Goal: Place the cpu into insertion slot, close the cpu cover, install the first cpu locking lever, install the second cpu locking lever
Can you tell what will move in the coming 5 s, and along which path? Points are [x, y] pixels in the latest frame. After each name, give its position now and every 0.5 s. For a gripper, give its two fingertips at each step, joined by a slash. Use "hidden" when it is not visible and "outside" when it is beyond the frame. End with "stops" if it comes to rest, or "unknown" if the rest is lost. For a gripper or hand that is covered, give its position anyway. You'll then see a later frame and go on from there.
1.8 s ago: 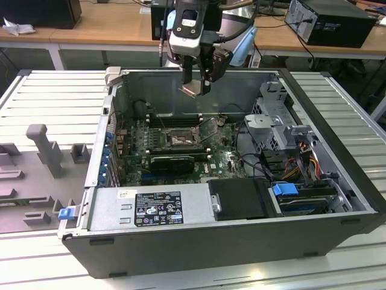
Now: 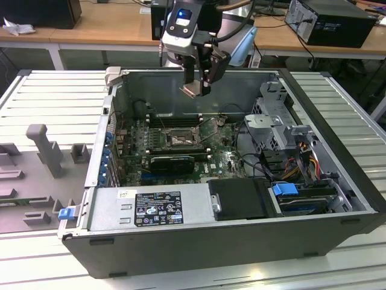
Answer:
gripper: [204, 95]/[190, 85] [204, 96]/[191, 85] [204, 96]/[191, 85] [203, 97]/[193, 85] [203, 97]/[194, 86] [203, 98]/[194, 86] [202, 99]/[195, 87] [202, 100]/[195, 88] stops

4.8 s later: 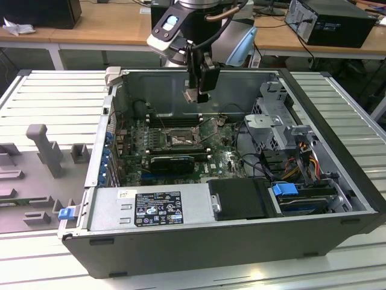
silver CPU chip: [197, 95] [197, 96] [197, 97] [197, 98] [197, 98] [197, 99] [197, 100] [197, 101] stops
gripper: [202, 103]/[195, 90] [201, 104]/[195, 91] [201, 104]/[195, 92] [201, 106]/[196, 93] [200, 107]/[196, 94] [200, 107]/[197, 95] [200, 108]/[197, 95] [200, 109]/[197, 96] stops

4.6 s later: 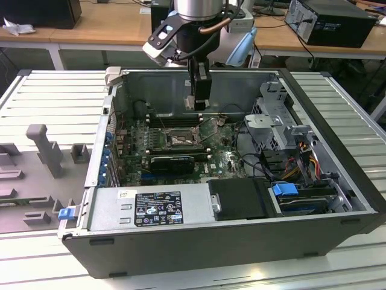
silver CPU chip: [197, 103] [197, 104] [197, 105] [197, 106] [197, 108] [196, 110] [196, 112] [196, 114] [196, 116] stops
gripper: [199, 111]/[197, 98] [199, 112]/[197, 99] [199, 113]/[197, 100] [199, 114]/[197, 101] [199, 116]/[196, 103] [198, 118]/[196, 105] [198, 120]/[196, 107] [198, 122]/[196, 109] [198, 124]/[196, 111] stops

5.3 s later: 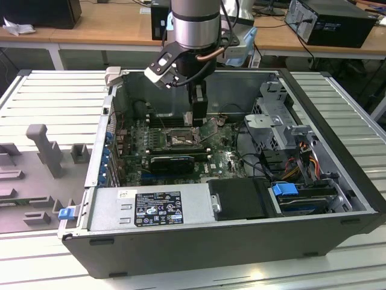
silver CPU chip: [195, 119] [195, 120] [195, 121] [195, 122] [195, 123] [194, 124] [194, 126] [194, 127] [194, 128] stops
gripper: [197, 127]/[195, 114] [197, 128]/[195, 115] [197, 129]/[195, 116] [197, 130]/[195, 118] [197, 131]/[195, 119] [197, 133]/[195, 120] [196, 134]/[194, 121] [196, 135]/[194, 122] stops

